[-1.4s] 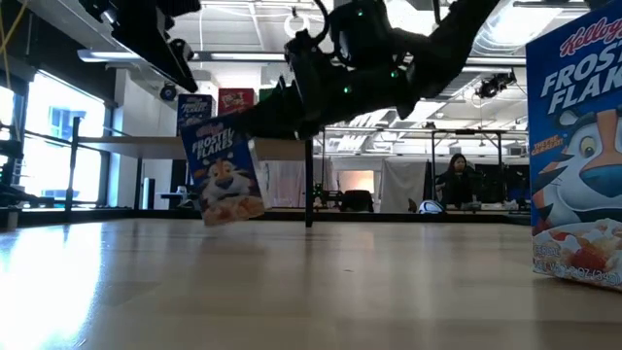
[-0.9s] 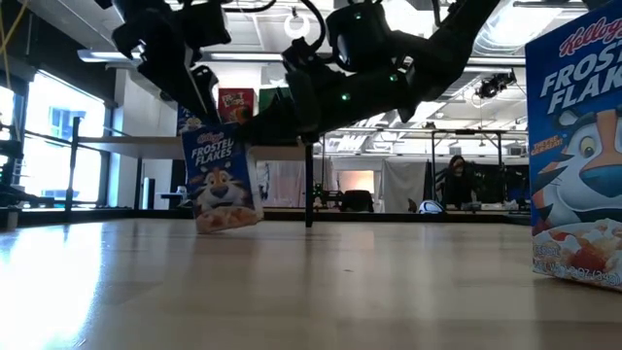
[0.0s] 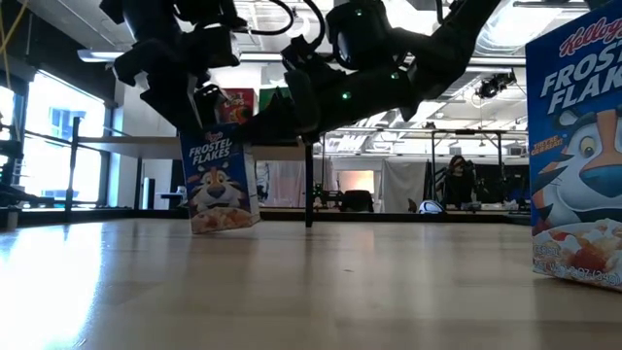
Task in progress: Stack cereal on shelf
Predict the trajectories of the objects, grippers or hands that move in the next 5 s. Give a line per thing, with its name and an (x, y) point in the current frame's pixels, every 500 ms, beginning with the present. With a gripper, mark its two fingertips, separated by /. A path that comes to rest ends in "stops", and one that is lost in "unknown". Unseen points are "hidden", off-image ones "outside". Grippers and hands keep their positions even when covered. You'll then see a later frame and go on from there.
blue Frosted Flakes box: (220, 179) (201, 140) (183, 101) (180, 94) (186, 106) (189, 111) stops
robot's left gripper: (219, 139)/(202, 135) (204, 122)/(192, 119) (178, 50)/(167, 45) (170, 67)/(163, 67) (180, 78)/(174, 79) (183, 84)/(177, 87) (183, 78)/(178, 84) (172, 51)/(170, 54) (180, 55)/(180, 55) (182, 96)/(182, 96) (181, 111)/(181, 111)
robot's right gripper: (232, 136)/(239, 141) (233, 108)/(242, 114) (268, 83)/(273, 87) (269, 78)/(274, 83) (269, 78)/(274, 83) (270, 78)/(274, 83) (269, 78)/(273, 83) (262, 91)/(266, 92) (260, 83)/(260, 83) (296, 80)/(296, 80) (300, 88)/(300, 88)

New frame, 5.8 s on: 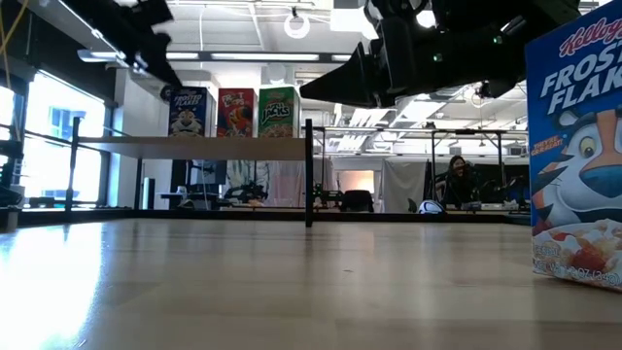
blue Frosted Flakes box: (601, 148) (601, 148) (601, 148) (601, 148) (601, 148) (595, 148) (581, 151) (573, 155) (572, 155) (559, 156) (542, 157)
robot's left gripper: (179, 80)/(179, 80) (208, 20)/(208, 20) (219, 22)/(219, 22) (225, 23)/(225, 23) (225, 24)/(225, 24) (225, 24)/(225, 24) (225, 25)/(225, 25) (225, 25)/(225, 25) (225, 25)/(225, 25) (222, 26)/(222, 26) (217, 30)/(217, 30)
robot's right gripper: (301, 91)/(301, 91) (347, 84)/(347, 84) (447, 37)/(446, 55) outside/(582, 36) outside outside (606, 9)/(620, 61) outside (556, 66)/outside (546, 86)/(587, 109) (386, 29)/(404, 55)

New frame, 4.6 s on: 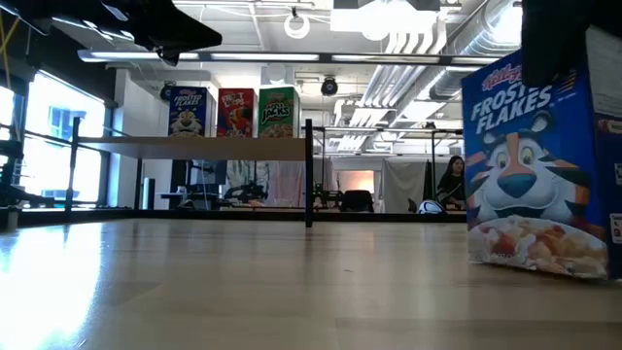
blue Frosted Flakes box: (551, 156) (538, 158) (535, 158) (536, 159) (536, 159) (533, 160) (435, 139) (276, 118) (227, 145) (207, 168) (203, 180)
robot's left gripper: (220, 27)/(220, 27) (216, 35)/(216, 35) (213, 43)/(213, 43) (213, 43)/(213, 43) (213, 44)/(213, 44) (213, 43)/(213, 43) (213, 45)/(213, 45) (209, 55)/(209, 55) (198, 63)/(198, 63) (195, 67)/(195, 66) (192, 73)/(191, 71)
robot's right gripper: (532, 89)/(566, 111) (344, 36)/(359, 56) (529, 2)/(522, 38) (590, 53)/(581, 83) (547, 59)/(555, 83) (545, 97)/(548, 106) (477, 81)/(478, 88) (265, 86)/(270, 93) (232, 130)/(236, 133) (227, 140)/(231, 142) (216, 142)/(225, 144)

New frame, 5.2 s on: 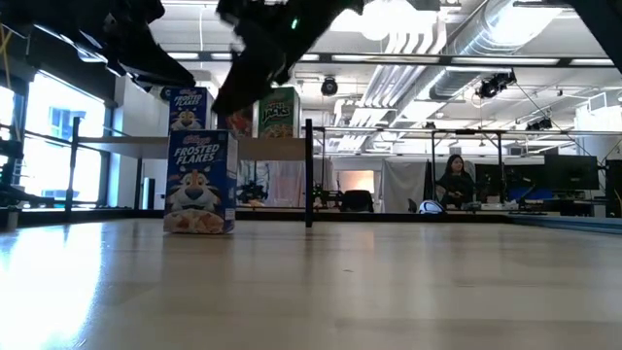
blue Frosted Flakes box: (200, 182) (200, 182) (200, 182) (200, 182) (200, 182) (170, 134) (171, 98) (175, 98) (178, 104) (179, 108) (180, 109)
robot's left gripper: (193, 73)/(190, 68) (196, 63)/(192, 56) (192, 87)/(178, 74) (216, 132)/(197, 126) (208, 141)/(192, 137) (176, 108)/(164, 103) (170, 55)/(162, 53) (173, 72)/(167, 72) (177, 71)/(168, 72) (176, 65)/(167, 68) (183, 40)/(180, 37)
robot's right gripper: (214, 113)/(224, 114) (265, 122)/(265, 122) (318, 98)/(318, 99) (323, 104)/(323, 104) (324, 104)/(324, 104) (325, 105)/(325, 105) (325, 105)/(325, 105) (327, 101)/(327, 101) stops

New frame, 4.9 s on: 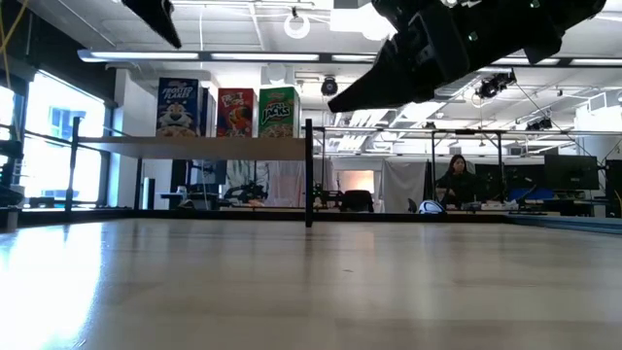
red Froot Loops box: hidden hidden hidden hidden hidden hidden hidden (367, 78) (310, 120) (252, 163) (229, 180)
robot's left gripper: (177, 41)/(173, 38) (216, 31)/(216, 31) (214, 13)/(214, 13) (209, 10)/(209, 10) (209, 11)/(209, 11) (209, 17)/(209, 17) (207, 32)/(207, 32) (204, 32)/(204, 32) (203, 51)/(203, 51) (200, 62)/(199, 60) (201, 46)/(201, 46)
robot's right gripper: (330, 107)/(329, 107) (296, 99)/(296, 99) (304, 95)/(304, 95) (520, 64)/(517, 69) outside outside outside (379, 49)/(385, 65) (258, 144)/(263, 148) (223, 137)/(234, 140) (270, 111)/(271, 111)

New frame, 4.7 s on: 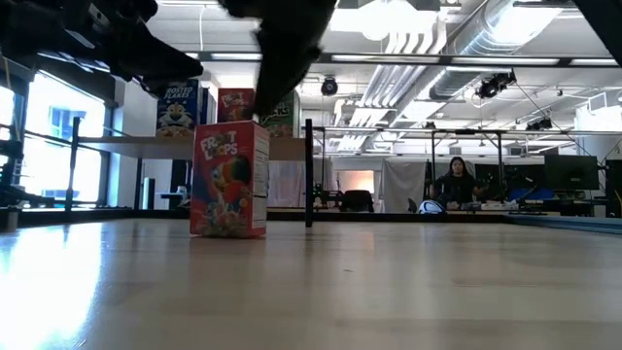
red Froot Loops box: (229, 180) (229, 180) (229, 180) (229, 180) (229, 148) (228, 100) (230, 95) (225, 99) (222, 102) (221, 105) (219, 108)
robot's left gripper: (200, 57)/(198, 54) (196, 60)/(196, 60) (214, 86)/(201, 77) (242, 128)/(220, 126) (237, 137)/(217, 134) (222, 78)/(211, 74) (231, 63)/(227, 62) (221, 72)/(217, 70) (220, 72)/(215, 72) (224, 70)/(219, 72) (227, 69)/(223, 70)
robot's right gripper: (250, 114)/(256, 116) (263, 138)/(263, 138) (321, 130)/(321, 130) (329, 138)/(329, 138) (329, 139)/(329, 139) (330, 139)/(330, 139) (335, 136)/(335, 136) stops

